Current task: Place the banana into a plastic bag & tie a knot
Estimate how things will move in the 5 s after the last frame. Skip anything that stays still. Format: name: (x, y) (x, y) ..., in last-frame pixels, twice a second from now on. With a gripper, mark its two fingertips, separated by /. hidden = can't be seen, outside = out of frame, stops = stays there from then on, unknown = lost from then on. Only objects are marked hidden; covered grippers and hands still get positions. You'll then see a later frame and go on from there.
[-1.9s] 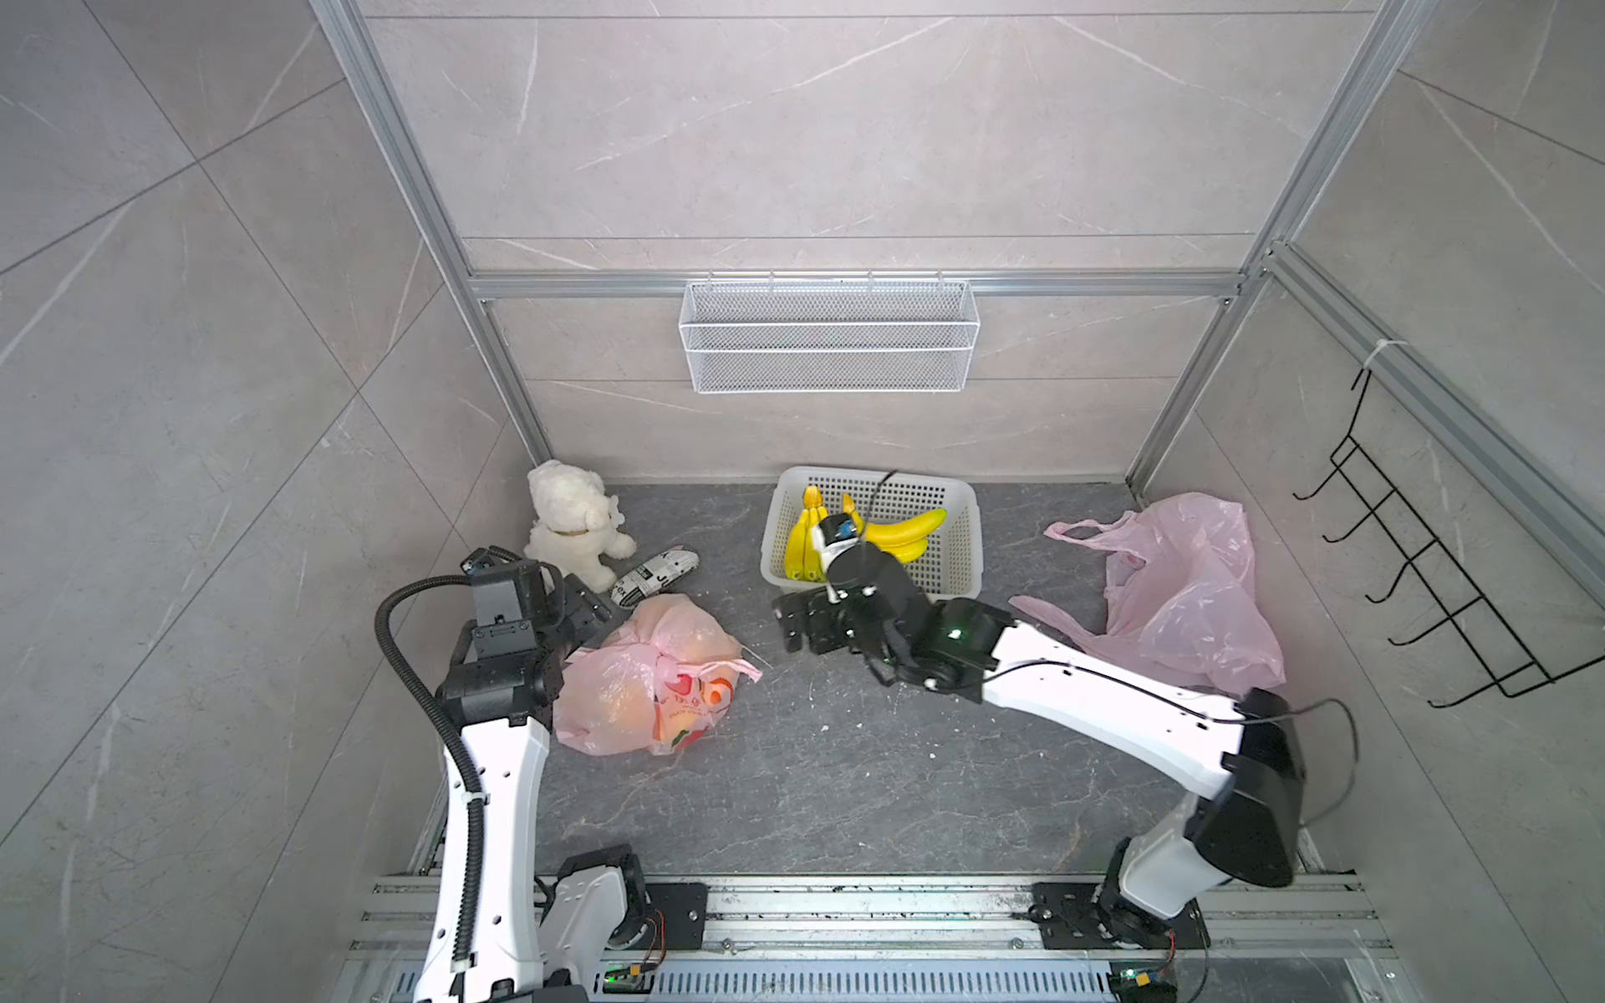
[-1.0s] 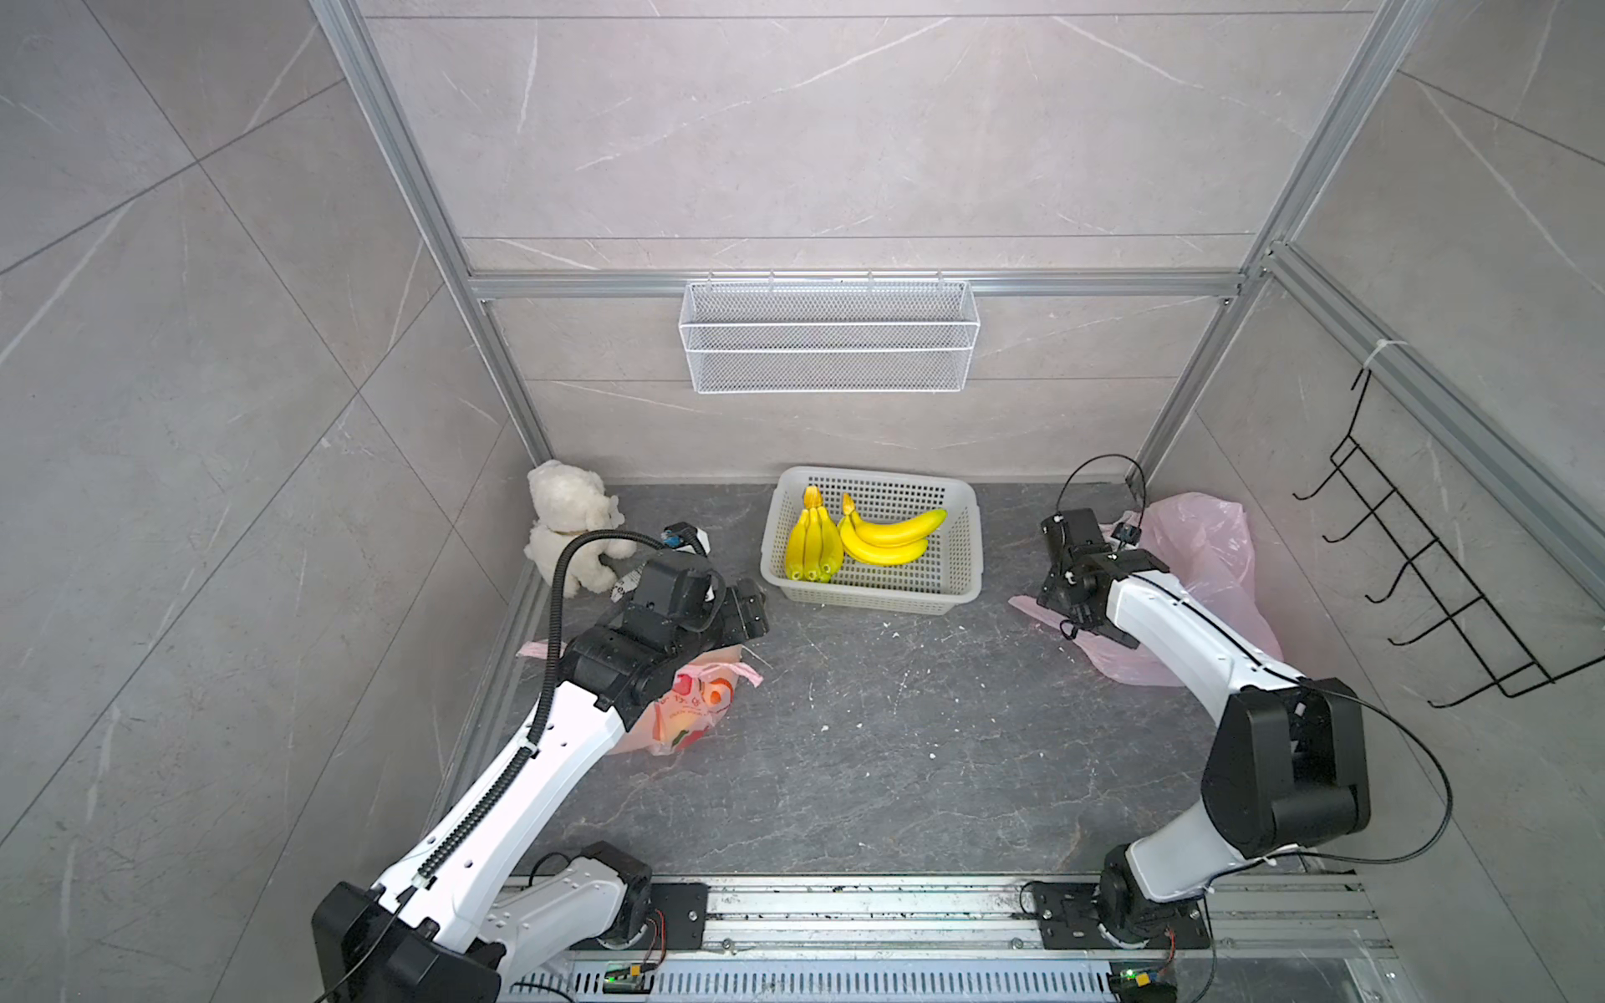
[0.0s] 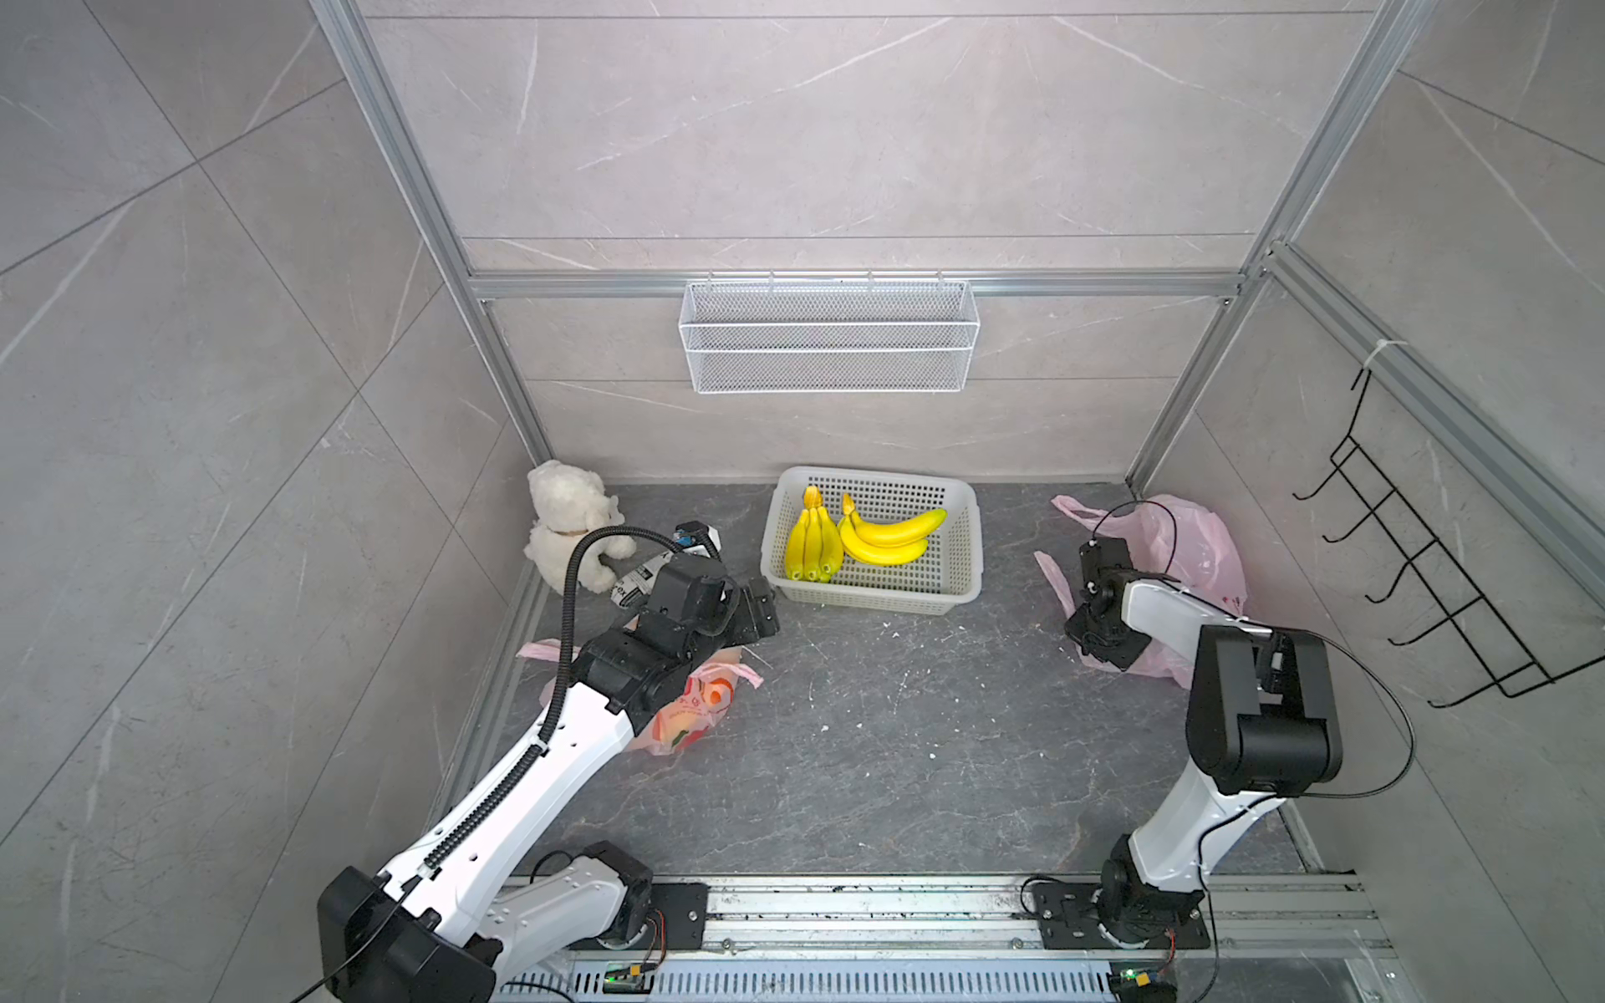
pink plastic bag with loop handles: (1164, 584) (1159, 574) (1101, 588) (1017, 613) (1010, 624) (1013, 624) (978, 602) (929, 573) (872, 555) (801, 630) (838, 686)
robot's left gripper: (717, 604)/(774, 593) (731, 603)/(788, 595) (803, 580)/(858, 576) (868, 613)/(917, 605) (923, 631)/(957, 625) (940, 631)/(962, 628) (964, 627)/(965, 627) (968, 580)/(969, 580) (819, 557)/(821, 557) (823, 663)/(824, 664) (874, 683)/(875, 683)
robot's right gripper: (1103, 651)/(1104, 652) (1102, 625)/(1103, 625) (1027, 618)/(1028, 618) (961, 720)/(961, 720) (953, 728)/(953, 728) (952, 727)/(953, 727) (956, 724)/(957, 724) (1005, 689)/(1041, 689) (996, 665)/(1049, 656) (882, 669)/(930, 658) (901, 681)/(939, 679)

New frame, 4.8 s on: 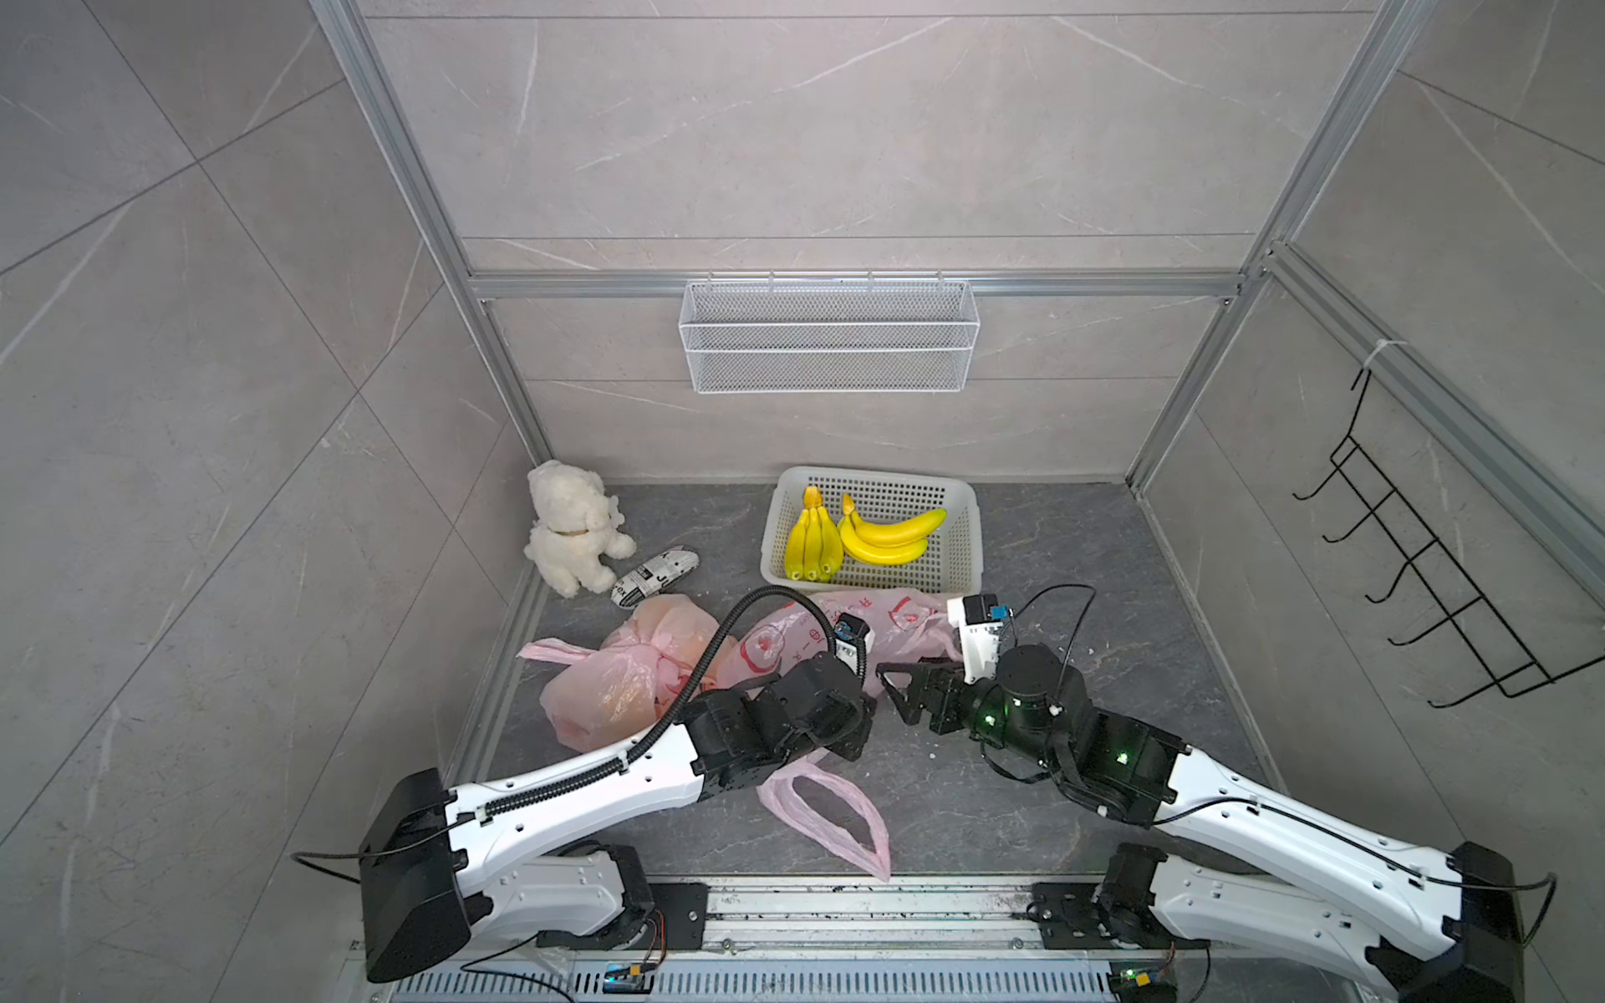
pink plastic bag with loop handles: (828, 687) (850, 684) (863, 685) (865, 696) (865, 706) (864, 700) (865, 697) (864, 694) (861, 692) (854, 691) (834, 688)
robot's left gripper: (862, 697)/(863, 698) (876, 681)/(877, 681) (882, 687)/(883, 688) (899, 697)/(900, 698) (887, 695)/(907, 707) (839, 668)/(894, 691) (851, 678)/(899, 703) (857, 688)/(898, 711) (865, 687)/(883, 696) (859, 683)/(860, 683) (783, 668)/(784, 668)
robot's right gripper: (878, 669)/(920, 663) (912, 674)/(950, 675) (909, 651)/(943, 661) (899, 647)/(929, 658) (907, 654)/(908, 654) (888, 647)/(889, 647) (880, 644)/(881, 644) (879, 645)/(880, 645) (873, 651)/(873, 651) (890, 650)/(891, 650) (852, 629)/(853, 629)

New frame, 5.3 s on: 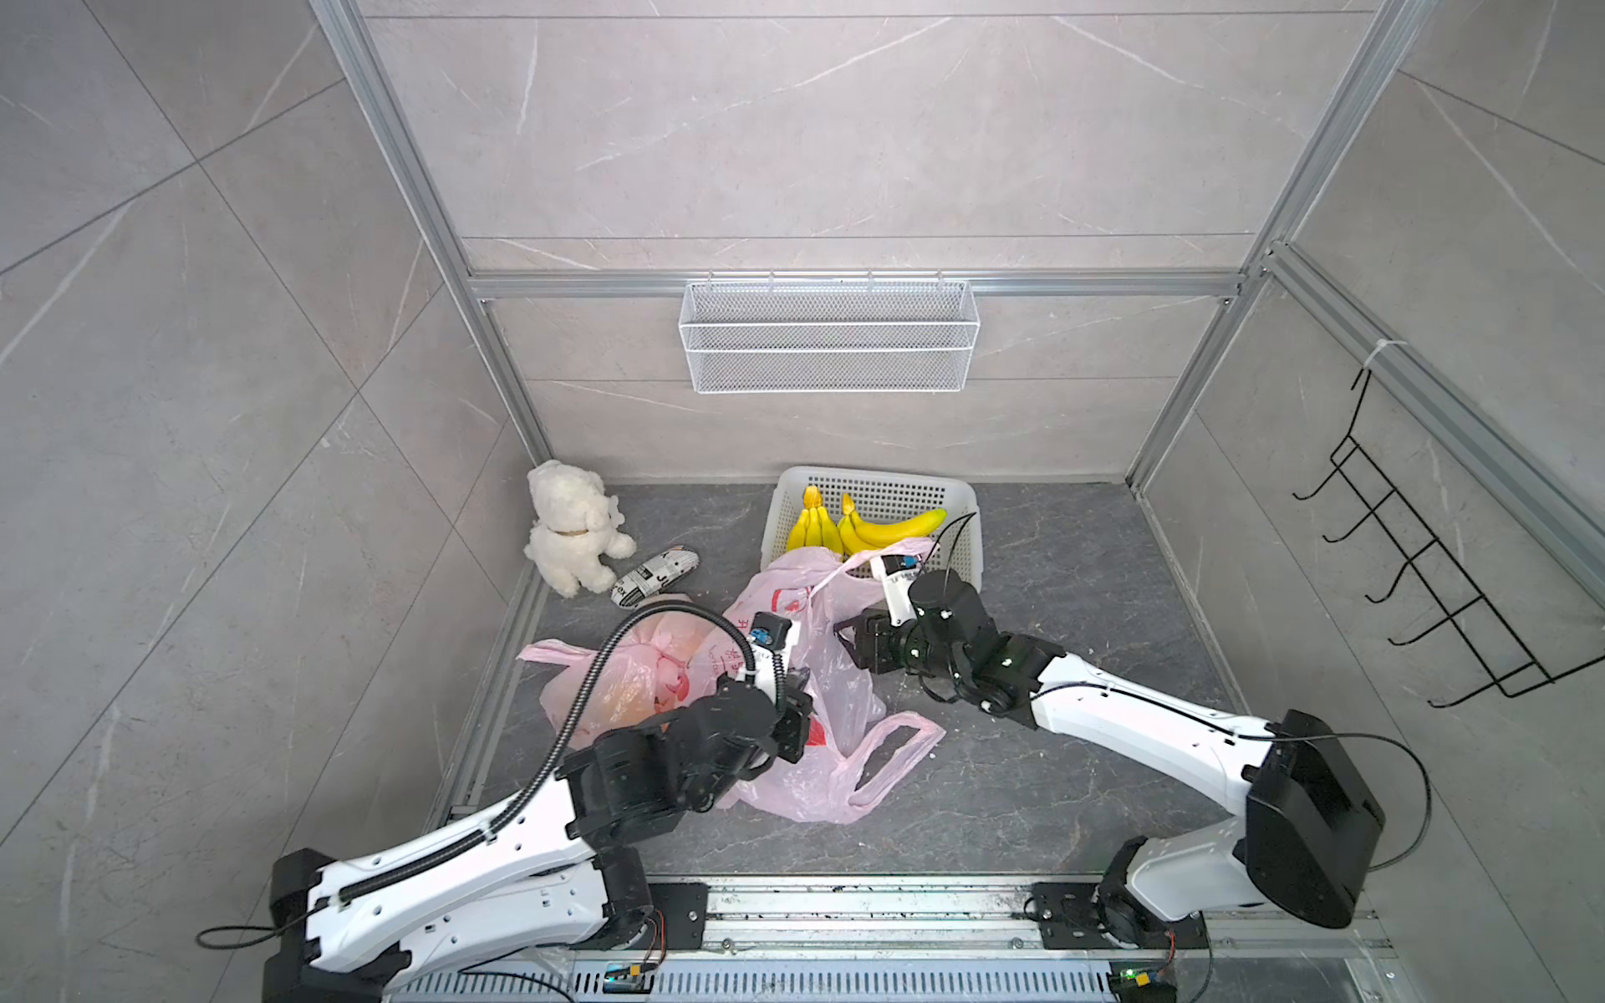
pink plastic bag with loop handles: (812, 685) (844, 666) (827, 649) (810, 637) (816, 655) (832, 671) (835, 675) (835, 675) (835, 675) (838, 672) (838, 639)
curved yellow banana bunch: (888, 534) (888, 534) (888, 534) (888, 534) (887, 534) (886, 534) (884, 535) (888, 532) (888, 549) (910, 554) (1016, 572)
yellow banana bunch: (812, 539) (812, 539) (812, 539) (812, 539) (812, 539) (812, 539) (812, 539) (812, 539) (812, 539) (830, 537) (938, 542)
white perforated plastic basket: (873, 537) (873, 537) (873, 537) (873, 537) (873, 537) (873, 537) (873, 537) (873, 537) (873, 537) (890, 537) (993, 549)
robot's left gripper: (806, 673)/(807, 674) (809, 656)/(810, 656) (800, 610)/(801, 610) (753, 608)/(754, 608) (757, 623)/(758, 623) (794, 624)/(795, 624) (789, 626)/(790, 626) (789, 626)/(790, 626) (789, 627)/(790, 627) (794, 624)/(795, 624) (800, 587)/(801, 587)
robot's right gripper: (835, 629)/(865, 622) (896, 608)/(936, 605) (873, 675)/(916, 660) (909, 630)/(951, 623) (896, 527)/(941, 549) (884, 505)/(927, 532) (893, 516)/(935, 541) (918, 519)/(945, 537) (912, 534)/(939, 553) (944, 536)/(964, 552) (1056, 552)/(1076, 569)

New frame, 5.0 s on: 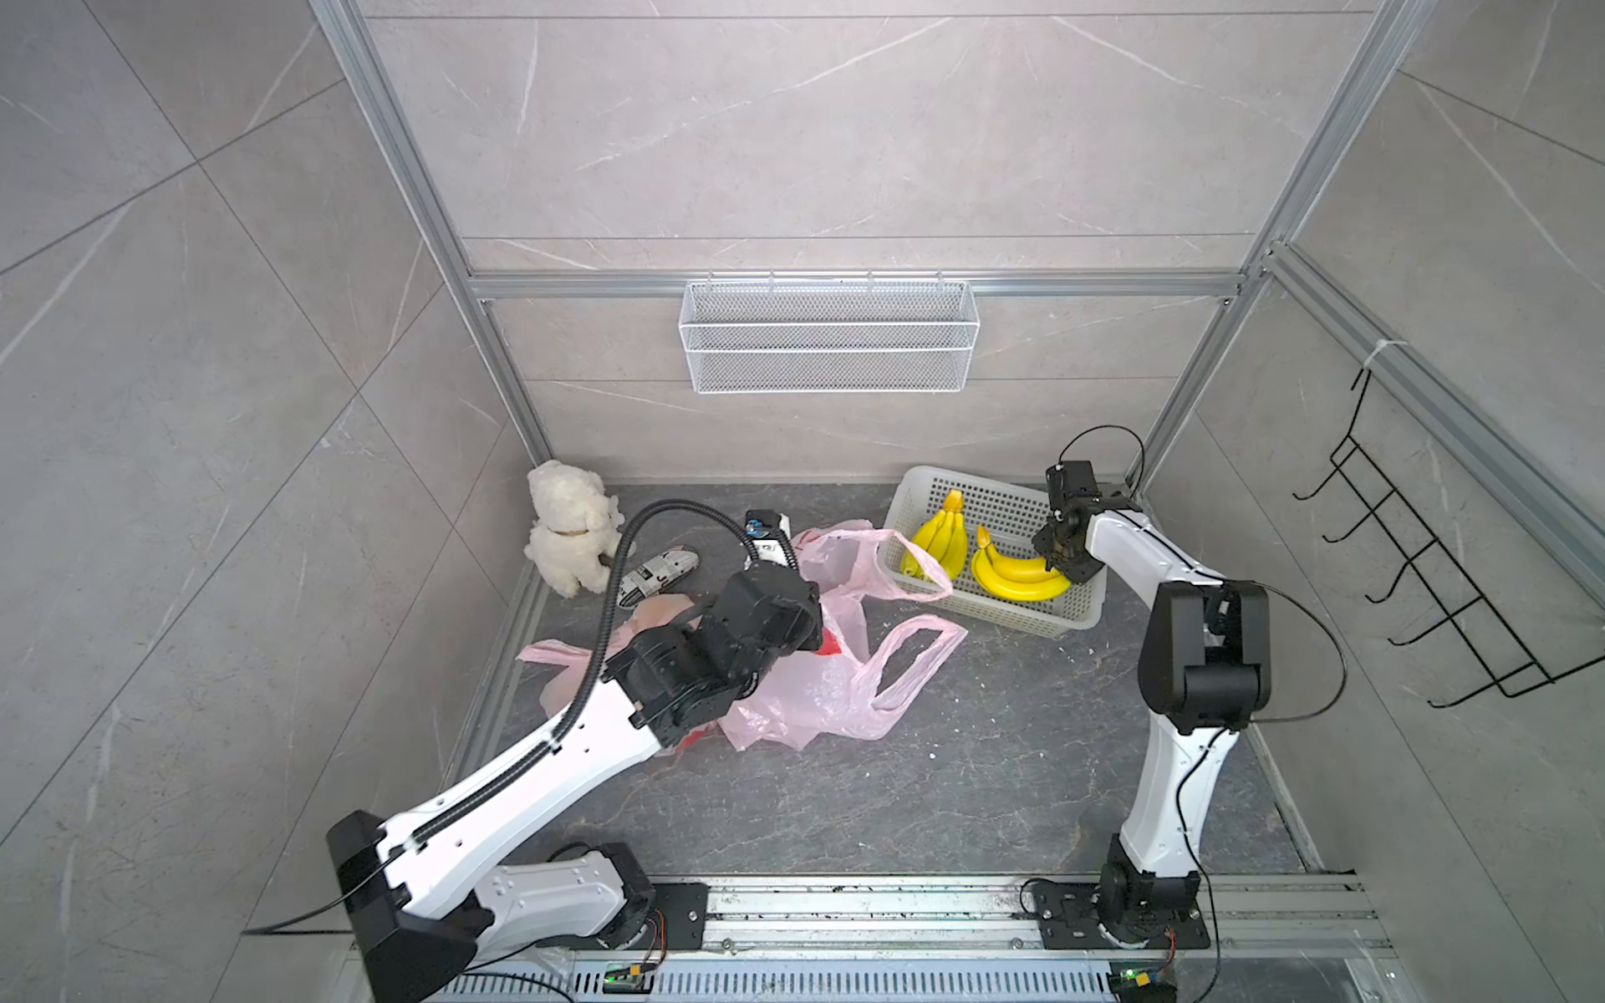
pink plastic bag with loop handles: (838, 639) (850, 652) (851, 653) (851, 662) (838, 673) (815, 680) (794, 684) (804, 678) (819, 677) stops
curved yellow banana bunch: (1016, 572) (1028, 597) (998, 627) (944, 636) (886, 647) (832, 663) (807, 686) (819, 701) (837, 713) stops
robot's left gripper: (800, 587)/(801, 587) (851, 577)/(853, 577) (852, 604)/(853, 605) (868, 617)/(869, 617) (869, 622)/(871, 622) (788, 652)/(789, 652) (759, 658)/(760, 658) (746, 661)/(747, 661) (774, 652)/(774, 651) (769, 617)/(770, 616) (764, 625)/(765, 625)
robot's right gripper: (1056, 552)/(1076, 569) (1078, 569)/(1100, 587) (1037, 586)/(1063, 599) (985, 570)/(1012, 579) (906, 571)/(932, 580) (824, 618)/(848, 626) (784, 625)/(834, 635) (857, 595)/(919, 600) (846, 632)/(903, 629) (847, 654)/(898, 635) (954, 540)/(1015, 550)

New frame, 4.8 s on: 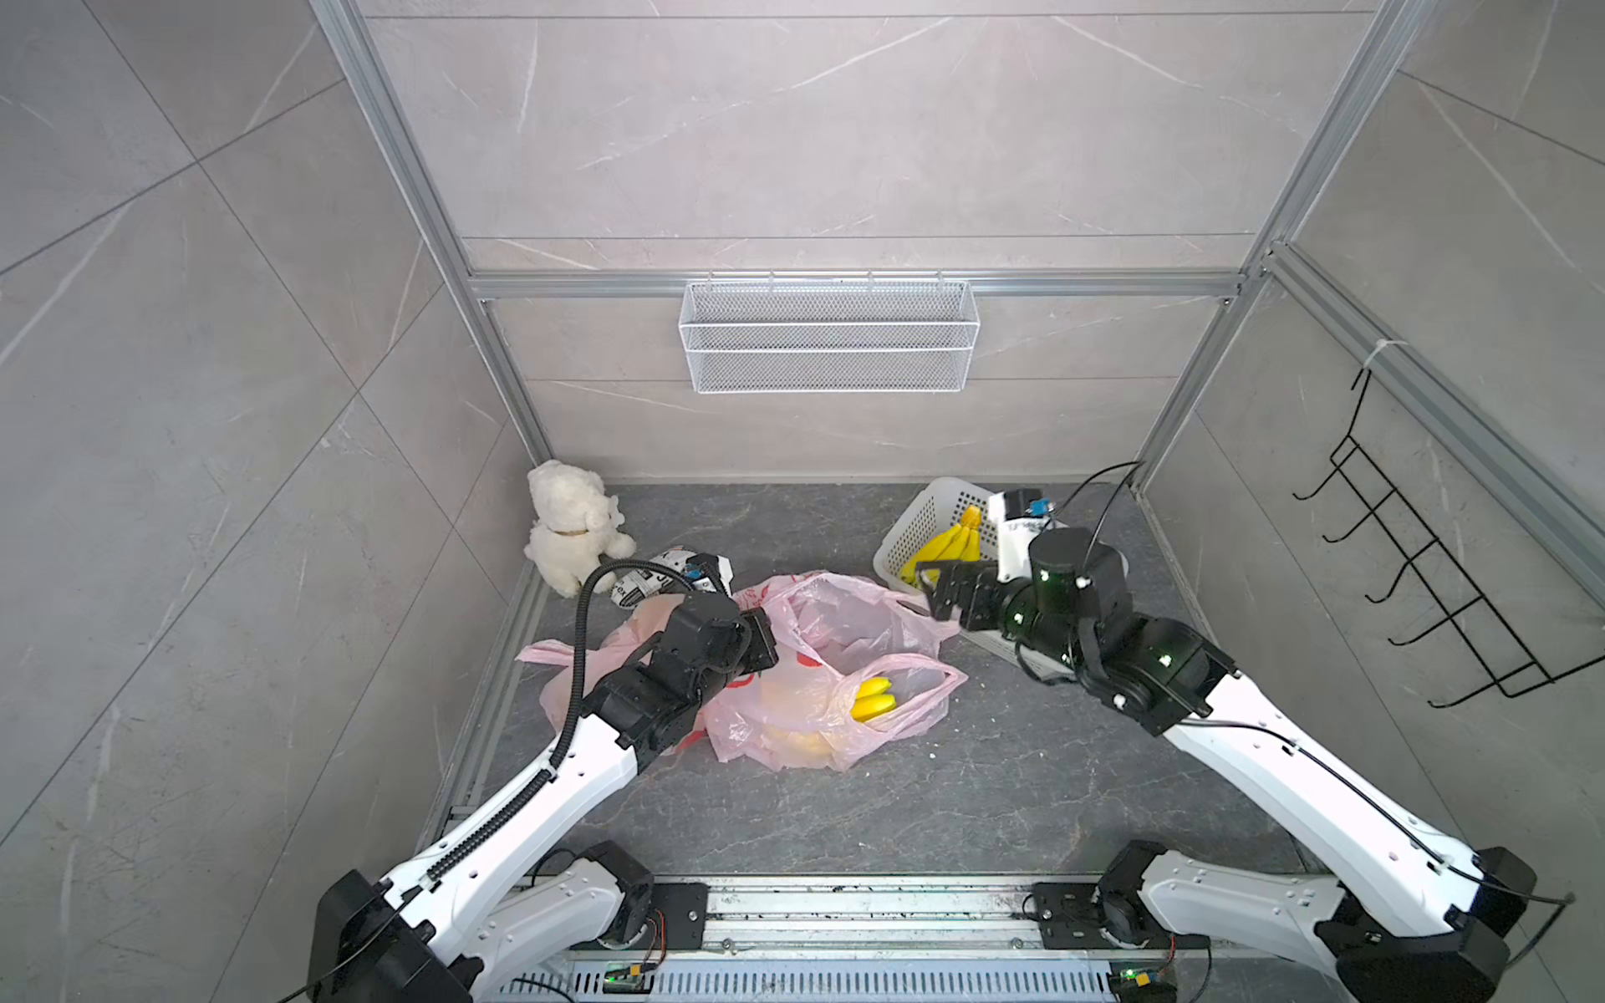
robot's right gripper: (916, 569)/(974, 567) (949, 554)/(1001, 571) (928, 528)/(975, 545) (933, 531)/(972, 544) (948, 540)/(974, 548) (964, 546)/(978, 550) (951, 541)/(989, 550) (928, 544)/(974, 554) (920, 550)/(971, 559) (904, 552)/(958, 556) (906, 553)/(960, 557)

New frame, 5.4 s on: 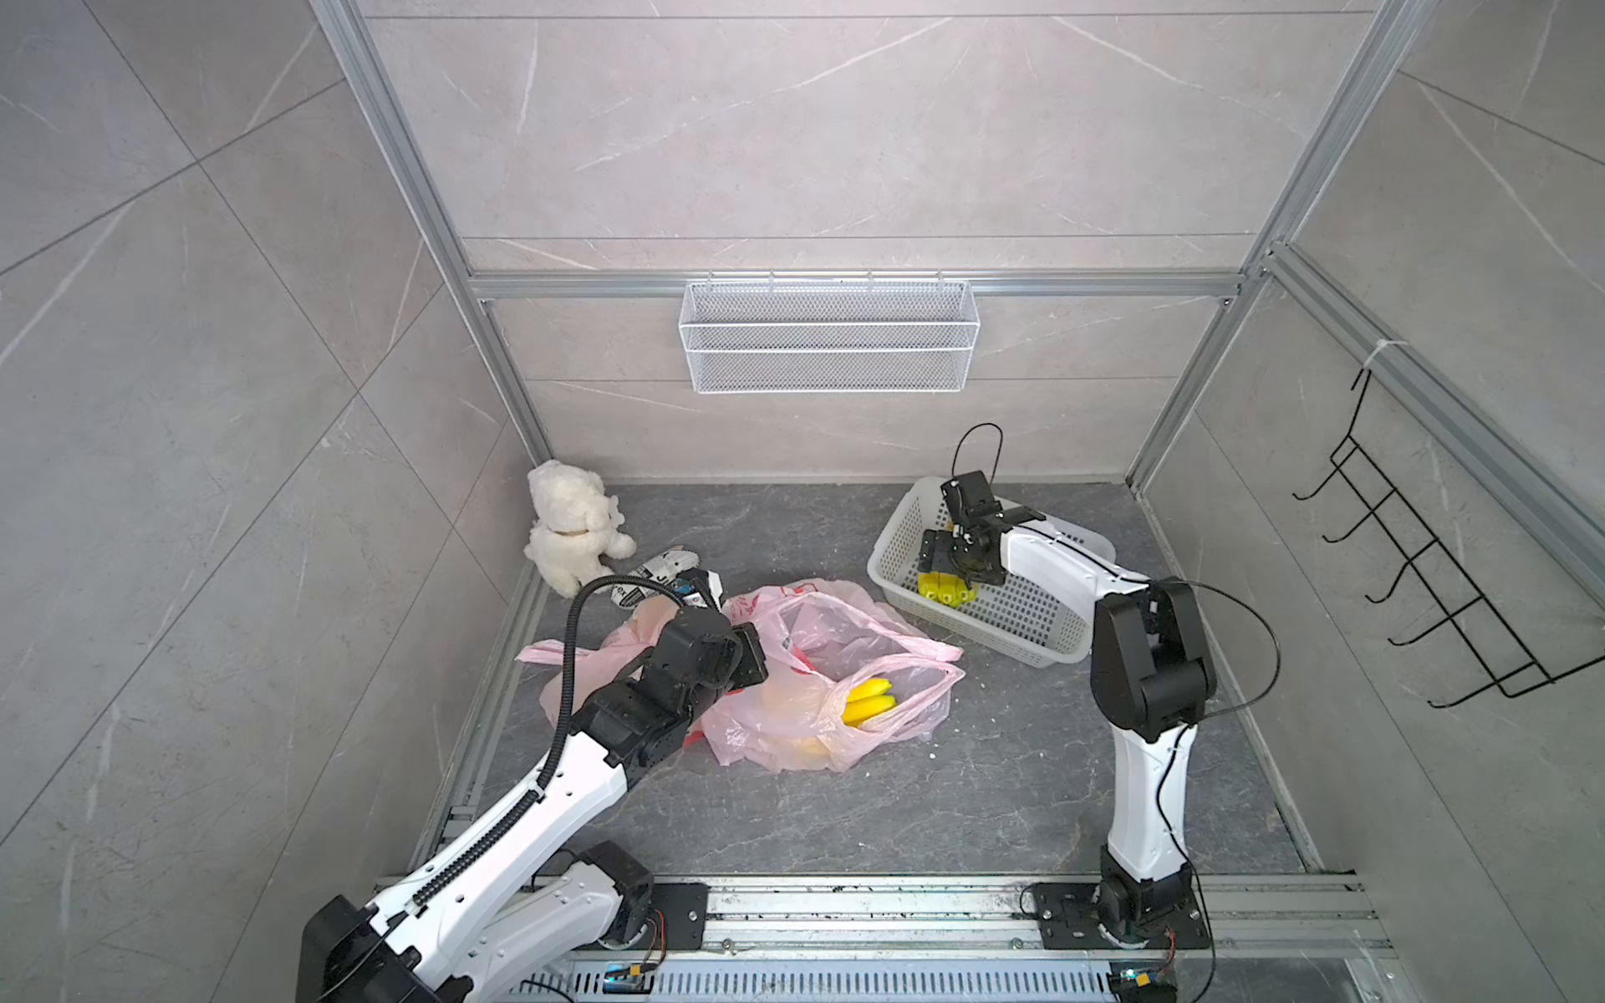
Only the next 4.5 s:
yellow banana bunch: (948, 562) (964, 566) (959, 565) (950, 560) (954, 565) (987, 558) (970, 586) (888, 656) (864, 661) (874, 619)
robot's left gripper: (754, 636)/(755, 636) (755, 637)/(756, 637) (756, 638)/(757, 637) (757, 638)/(758, 638) (756, 638)/(758, 638) (771, 631)/(772, 631) (790, 617)/(791, 617) (791, 622)/(792, 622) (798, 628)/(799, 627) (815, 643)/(816, 643)
robot's right gripper: (927, 561)/(977, 569) (955, 559)/(1004, 571) (977, 571)/(1020, 593) (960, 569)/(976, 581) (962, 568)/(974, 579) (1007, 557)/(1021, 568) (1005, 565)/(1020, 569) (889, 657)/(906, 646) (870, 654)/(890, 644) (892, 601)/(913, 594)

